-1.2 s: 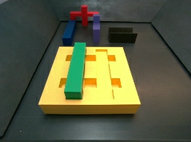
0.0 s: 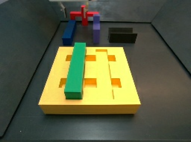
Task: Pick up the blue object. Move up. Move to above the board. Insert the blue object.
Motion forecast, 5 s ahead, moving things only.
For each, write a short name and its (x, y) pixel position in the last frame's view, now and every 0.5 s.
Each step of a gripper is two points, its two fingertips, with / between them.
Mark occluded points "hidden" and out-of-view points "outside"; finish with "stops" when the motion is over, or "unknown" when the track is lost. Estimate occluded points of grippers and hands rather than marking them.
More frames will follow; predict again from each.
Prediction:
blue rectangular bar: (69, 33) (69, 33) (69, 33) (69, 33) (67, 33) (67, 32) (67, 32) (66, 32) (66, 21) hidden hidden
robot gripper: (65, 18)/(85, 18) (64, 25)/(83, 25) (61, 28)/(78, 29) (60, 30)/(77, 30) (64, 31)/(73, 31) (63, 31)/(73, 31) (63, 30)/(73, 31) (62, 30)/(72, 31) (61, 18)/(72, 19) outside outside

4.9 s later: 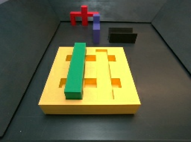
blue rectangular bar: hidden hidden hidden hidden (102, 11) (109, 35) (110, 54) (108, 62) (106, 69) (105, 70) (104, 71)
robot gripper: outside outside outside outside outside (95, 31)/(117, 30) (98, 50)/(117, 49) (97, 59)/(115, 58) (96, 66)/(112, 66) (96, 67)/(112, 67) (95, 68)/(112, 68)

